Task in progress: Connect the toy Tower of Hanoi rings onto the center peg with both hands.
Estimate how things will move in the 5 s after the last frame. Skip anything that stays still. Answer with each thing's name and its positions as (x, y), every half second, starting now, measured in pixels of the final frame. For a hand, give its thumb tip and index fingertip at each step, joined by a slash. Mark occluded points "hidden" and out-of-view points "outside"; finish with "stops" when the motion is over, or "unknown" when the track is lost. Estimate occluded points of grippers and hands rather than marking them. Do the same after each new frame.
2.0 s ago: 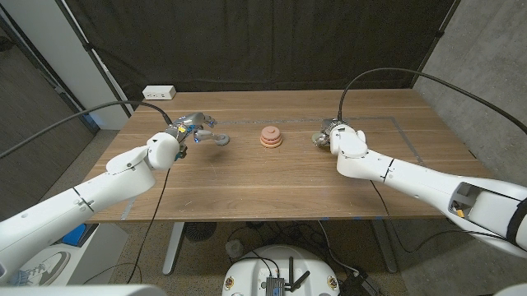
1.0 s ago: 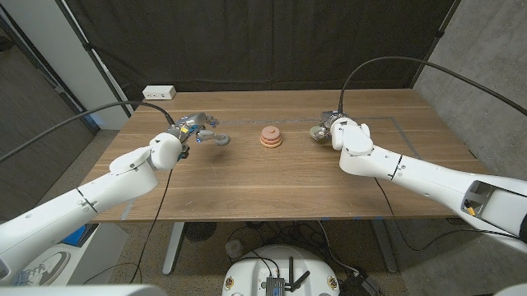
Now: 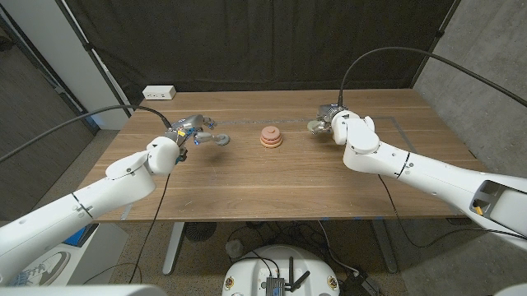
green ring: (315, 127) (305, 124) (297, 122) (289, 120) (282, 119) (277, 119) (272, 120) (270, 122) (271, 124) stops
left robot hand: (217, 138)/(215, 125) (214, 139)/(212, 126) (210, 140)/(208, 126) (206, 142)/(204, 127) stops
right robot hand: (313, 132)/(318, 122) (305, 130)/(309, 119) (298, 127)/(301, 116) (291, 126)/(293, 114) (284, 124)/(285, 113) (278, 125)/(280, 114) (274, 126)/(275, 115) (272, 127)/(274, 116) (272, 129)/(273, 118) stops

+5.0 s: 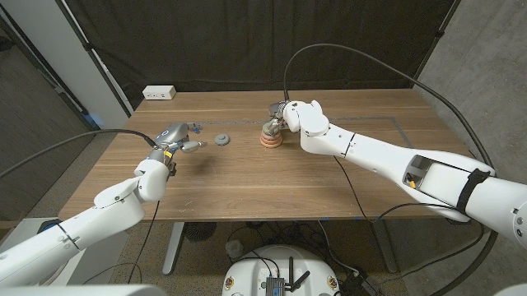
left robot hand: (203, 144)/(200, 128) (204, 144)/(200, 128) (204, 144)/(201, 128) (203, 142)/(200, 126) (203, 141)/(200, 126) (203, 141)/(200, 126) (202, 140)/(198, 124) (203, 136)/(198, 121) (203, 135)/(199, 118) (206, 133)/(201, 117) (208, 132)/(203, 116)
right robot hand: (271, 133)/(273, 122) (271, 134)/(273, 123) (272, 135)/(273, 123) (273, 135)/(273, 123) (274, 134)/(275, 121) (277, 130)/(278, 118) (282, 126)/(284, 113) (291, 123)/(293, 109) (301, 122)/(302, 109) (310, 124)/(313, 109) (318, 125)/(320, 110)

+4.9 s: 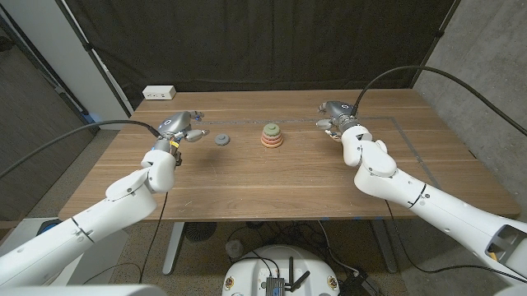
left robot hand: (207, 132)/(203, 116) (208, 132)/(203, 117) (207, 134)/(203, 117) (206, 133)/(203, 117) (206, 133)/(205, 115) (204, 133)/(204, 115) (204, 135)/(205, 116) (207, 137)/(208, 118) (211, 139)/(212, 121) (216, 141)/(216, 123) (219, 144)/(219, 126)
right robot hand: (317, 125)/(319, 109) (322, 127)/(324, 113) (324, 130)/(326, 114) (324, 131)/(327, 116) stops

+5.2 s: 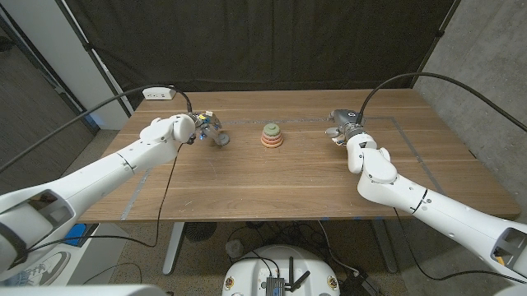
blue-gray ring: (221, 140) (221, 140) (221, 140) (221, 140) (221, 140) (221, 141) (220, 141) (219, 137) (217, 130) (216, 124) (217, 119)
left robot hand: (221, 145)/(221, 127) (222, 146)/(223, 131) (224, 147)/(225, 133) (223, 147)/(224, 133) (221, 148)/(222, 134) (220, 148)/(221, 135) (219, 148)/(220, 135) (218, 145)/(220, 131) (216, 137)/(218, 125) (214, 130)/(217, 118) (215, 125)/(218, 113)

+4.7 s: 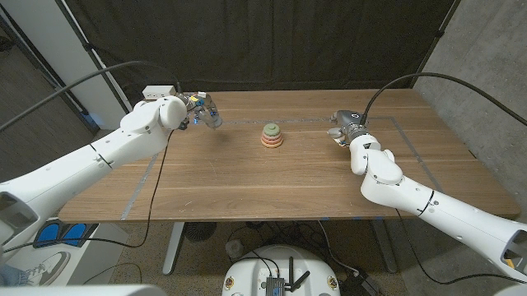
blue-gray ring: (215, 122) (218, 118) (224, 113) (235, 108) (246, 105) (255, 105) (262, 109) (266, 111) (268, 115) (269, 119) (270, 123)
left robot hand: (214, 127)/(217, 116) (216, 124)/(219, 111) (221, 119)/(225, 106) (232, 114)/(236, 101) (243, 111)/(247, 98) (253, 112)/(257, 99) (259, 115)/(263, 102) (263, 118)/(268, 104) (265, 122)/(270, 109) (267, 125)/(272, 113) (268, 128)/(273, 116)
right robot hand: (329, 132)/(331, 118) (329, 132)/(331, 118) (330, 132)/(332, 120) (331, 133)/(333, 121) (332, 134)/(335, 122) (333, 135)/(336, 123) (336, 135)/(338, 123) stops

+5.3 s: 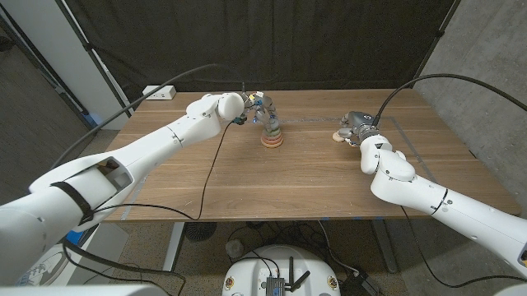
left robot hand: (268, 130)/(273, 118) (269, 131)/(274, 119) (269, 132)/(273, 119) (269, 132)/(273, 120) (268, 132)/(273, 120) (267, 133)/(272, 119) (266, 133)/(272, 118) (260, 132)/(265, 117) (250, 131)/(254, 116) (243, 129)/(245, 113) (236, 129)/(236, 113)

